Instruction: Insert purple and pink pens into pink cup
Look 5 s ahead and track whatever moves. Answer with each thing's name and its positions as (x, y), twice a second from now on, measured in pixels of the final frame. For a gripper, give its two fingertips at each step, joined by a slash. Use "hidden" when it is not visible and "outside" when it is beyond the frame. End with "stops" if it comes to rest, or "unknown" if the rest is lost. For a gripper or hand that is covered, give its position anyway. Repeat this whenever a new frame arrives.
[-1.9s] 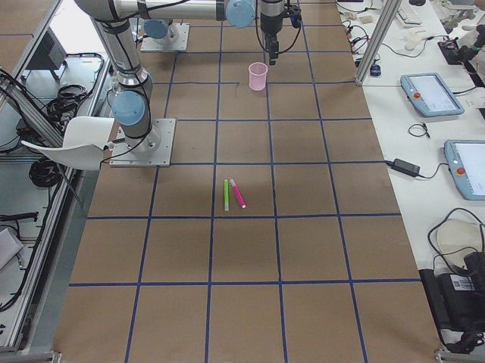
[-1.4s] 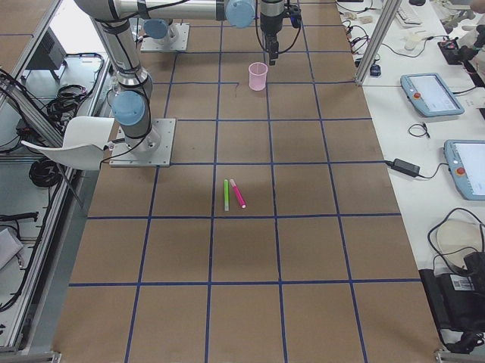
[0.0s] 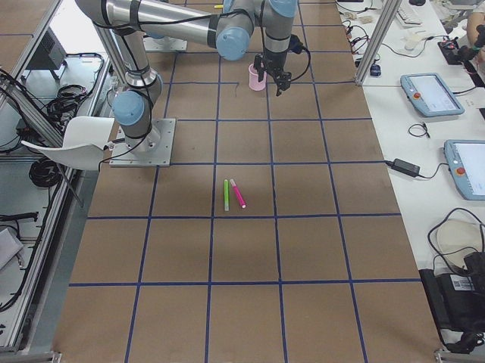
pink pen: (238, 194) (238, 194) (238, 194) (238, 194) (238, 194) (238, 194) (238, 194) (238, 194) (238, 194) (240, 191) (246, 184)
robot's left gripper: outside outside outside outside outside outside/(262, 5) (253, 7)/(260, 14) (254, 12)/(261, 19) (255, 15)/(260, 22) (255, 18)/(259, 23) (256, 20)/(257, 22)
robot's right gripper: (261, 81)/(278, 94) (255, 100)/(278, 106) (246, 125)/(270, 126) (235, 155)/(257, 149) (232, 182)/(253, 174) (238, 190)/(256, 182) (240, 194)/(258, 185) (238, 197)/(255, 188) (237, 198)/(253, 190) (237, 199)/(250, 192) (242, 197)/(246, 195)

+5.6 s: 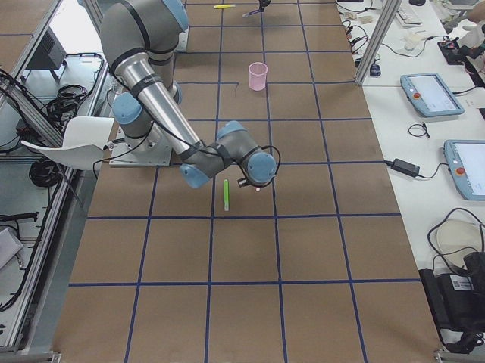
pink pen: (253, 176) (264, 127) (274, 80) (269, 59) (262, 55) (259, 61) (257, 67) (255, 74) stops
purple pen: (252, 13) hidden hidden hidden hidden hidden hidden (268, 2) (274, 10) (280, 20) (280, 32)
robot's left gripper: (260, 13)/(262, 14) (267, 1)/(268, 2) outside outside outside outside outside/(277, 0) (278, 1)/(279, 2) (284, 5)/(285, 6) (290, 15)/(291, 17) (288, 29)/(289, 31)
robot's right gripper: (254, 180)/(258, 178) (270, 129)/(273, 128) (272, 87)/(275, 86) (268, 64)/(272, 64) (263, 64)/(266, 63) (260, 68)/(264, 66) (258, 67)/(269, 63) (258, 63)/(276, 55) (266, 63)/(286, 57) (264, 59)/(287, 56) (255, 52)/(275, 58)

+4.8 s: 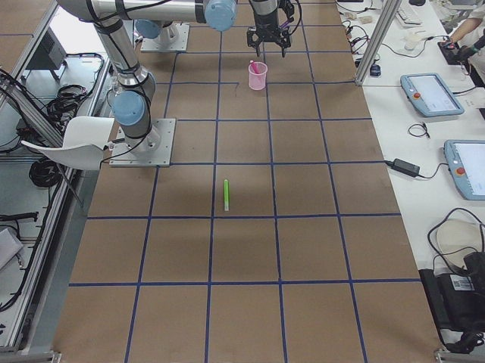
purple pen: (283, 25) (277, 38) (272, 49) (267, 60) (265, 64) (263, 68) (261, 72) stops
robot's left gripper: (290, 23)/(291, 24) (284, 34)/(286, 35) (280, 43)/(281, 44) (276, 51)/(278, 53) (273, 55)/(274, 57) (270, 57)/(273, 60) (267, 51)/(276, 60) (272, 42)/(279, 51) (272, 18)/(275, 27) outside/(262, 5) outside
robot's right gripper: (260, 56)/(283, 56) (251, 51)/(265, 62) (252, 52)/(253, 67) stops

